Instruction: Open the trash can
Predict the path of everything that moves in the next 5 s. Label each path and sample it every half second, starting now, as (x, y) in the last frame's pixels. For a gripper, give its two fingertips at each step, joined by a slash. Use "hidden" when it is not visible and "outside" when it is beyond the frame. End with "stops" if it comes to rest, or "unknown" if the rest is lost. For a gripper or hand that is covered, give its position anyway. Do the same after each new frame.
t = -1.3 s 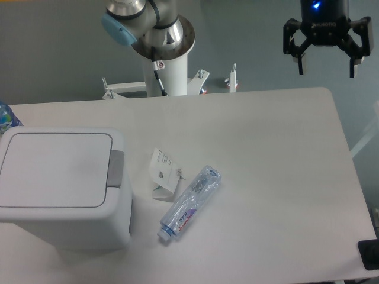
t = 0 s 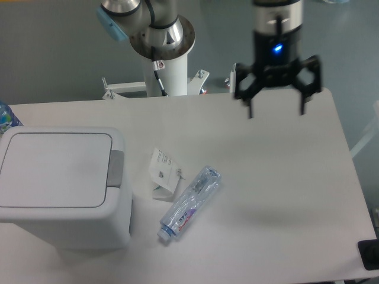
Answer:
white trash can lid: (56, 170) (56, 170) (56, 170) (56, 170) (56, 170) (56, 170) (56, 170) (56, 170) (56, 170) (51, 168) (32, 161)
gripper: (301, 112)/(255, 116) (210, 154)/(164, 152) (175, 169)/(129, 163) (168, 174)/(122, 167) (167, 175)/(122, 168) (161, 177)/(117, 170) (161, 177)/(116, 170) (161, 178)/(117, 170) stops

